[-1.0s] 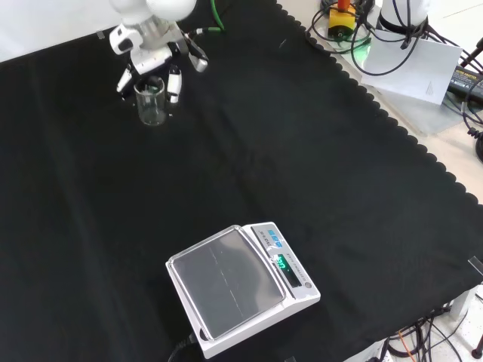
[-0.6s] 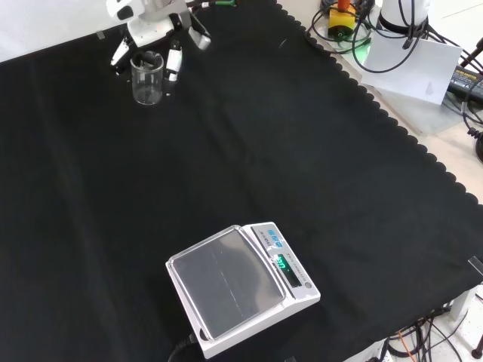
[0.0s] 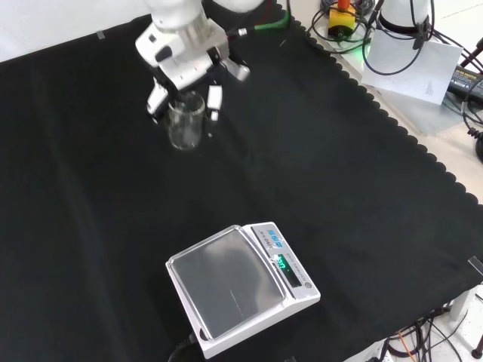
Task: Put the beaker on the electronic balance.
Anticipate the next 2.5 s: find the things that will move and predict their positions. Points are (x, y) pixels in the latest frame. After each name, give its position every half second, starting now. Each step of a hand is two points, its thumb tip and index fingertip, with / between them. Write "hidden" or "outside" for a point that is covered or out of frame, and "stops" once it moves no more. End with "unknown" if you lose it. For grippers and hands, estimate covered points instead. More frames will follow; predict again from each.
clear glass beaker: (186, 121) (204, 177) (216, 237) (246, 273) (255, 275) (254, 275)
white robot hand: (209, 131)/(166, 124) (229, 185)/(182, 183) (241, 238)/(194, 247) (270, 270)/(226, 287) (282, 270)/(228, 294) (285, 263)/(202, 296)

